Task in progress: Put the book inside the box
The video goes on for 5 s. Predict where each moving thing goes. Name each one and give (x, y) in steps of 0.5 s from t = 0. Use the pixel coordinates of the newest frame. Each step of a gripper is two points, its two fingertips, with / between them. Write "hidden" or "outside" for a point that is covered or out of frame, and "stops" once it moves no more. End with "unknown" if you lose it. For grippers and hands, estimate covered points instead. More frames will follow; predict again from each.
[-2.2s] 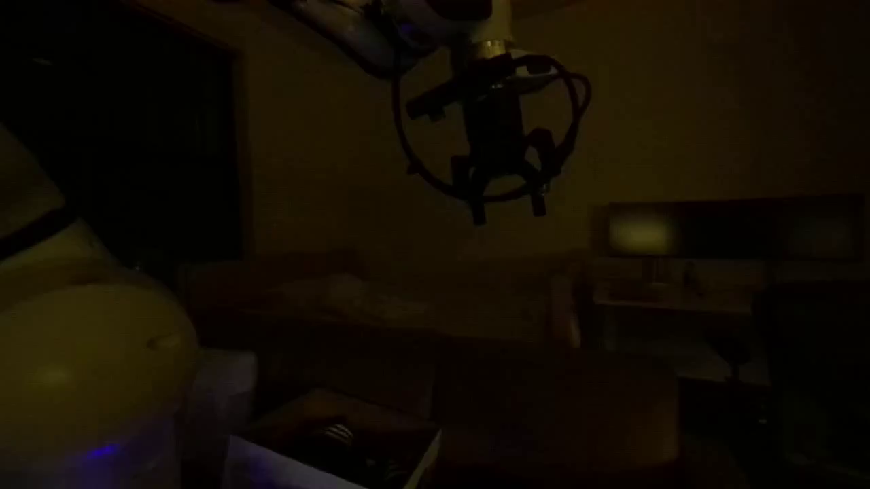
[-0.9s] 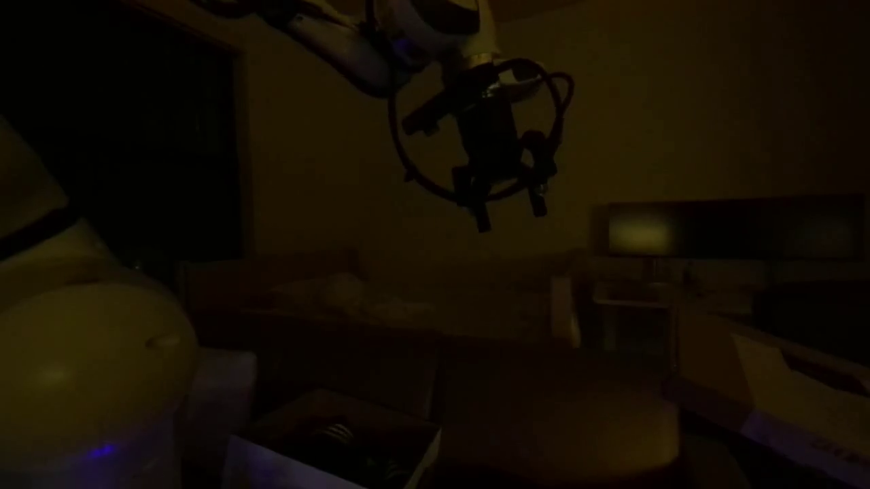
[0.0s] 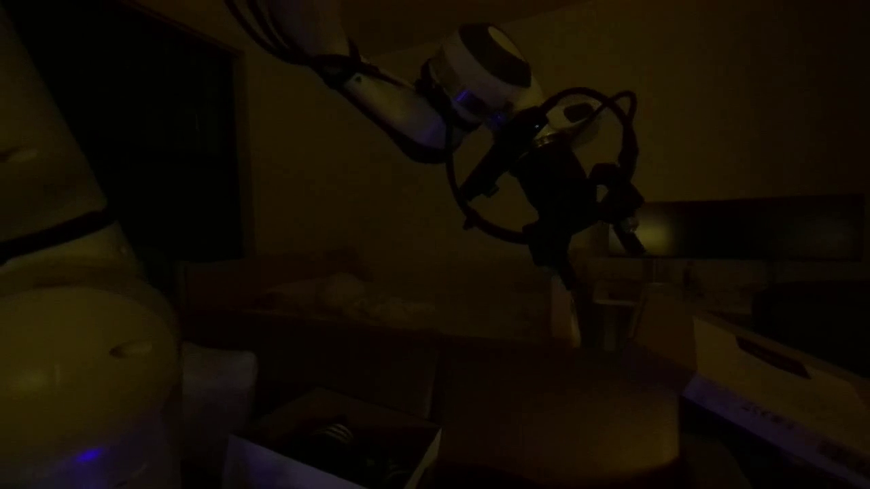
brown book with white label: (775, 384) (754, 365) (750, 356) (735, 365) (720, 375) (640, 340) (568, 296) (511, 288) (472, 290) (435, 293) (409, 310)
black robot gripper: (578, 293)/(640, 254) (605, 310)/(686, 265) (610, 307)/(693, 250) (621, 303)/(676, 269) (632, 299)/(658, 288) (584, 275)/(602, 268) (533, 244)/(548, 239) (483, 242)/(496, 238) (446, 246)/(457, 242) (409, 250)/(420, 247) (382, 268)/(392, 265)

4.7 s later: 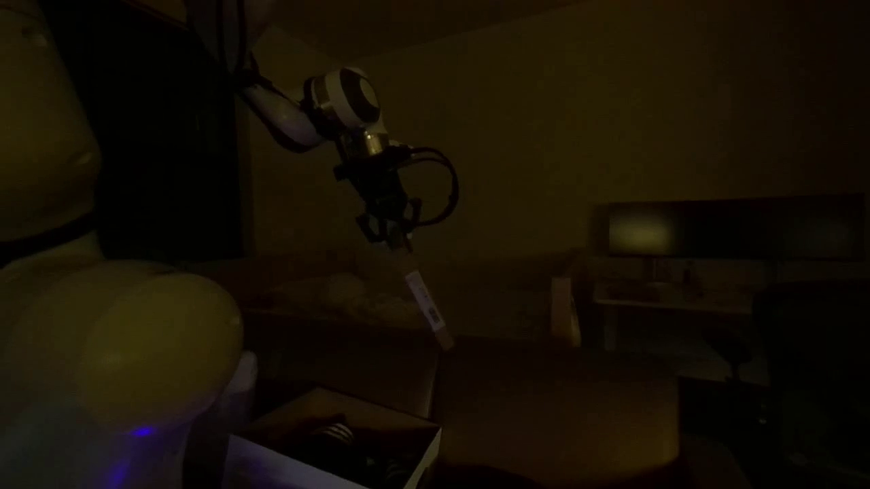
brown book with white label: (423, 293) (403, 319) (396, 357) (391, 383) (387, 409) (383, 434) (380, 437) (377, 440) stops
black robot gripper: (397, 251)/(408, 249) (376, 277)/(386, 274) (371, 316)/(381, 314) (368, 343)/(378, 341) (366, 370)/(376, 368) (363, 396)/(374, 393) (361, 403)/(372, 399) (358, 410)/(369, 406) stops

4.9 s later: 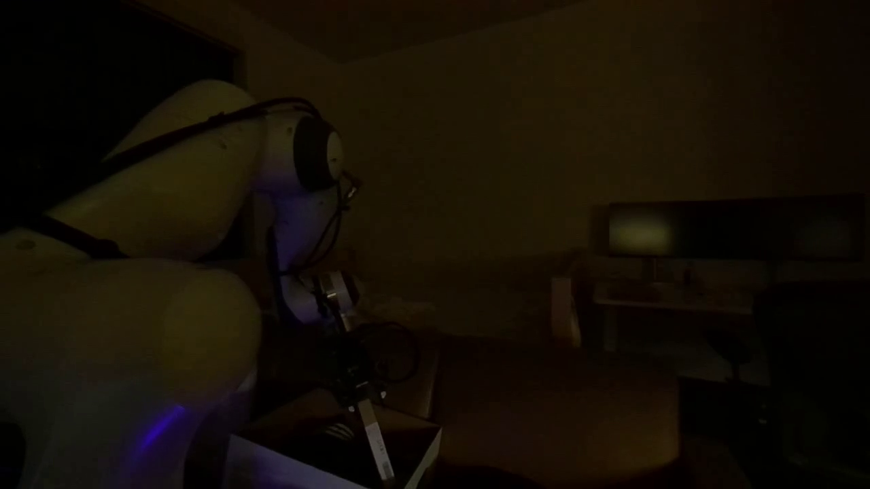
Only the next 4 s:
brown book with white label: (374, 443) (369, 445) (365, 446) (352, 460) (347, 467) stops
black robot gripper: (353, 414)/(371, 410) (347, 410)/(376, 398) (340, 405)/(381, 385) (334, 389)/(382, 367) (348, 366)/(396, 346) (370, 328)/(414, 310) (391, 294)/(437, 278) (412, 275)/(464, 261) (428, 273)/(485, 259)

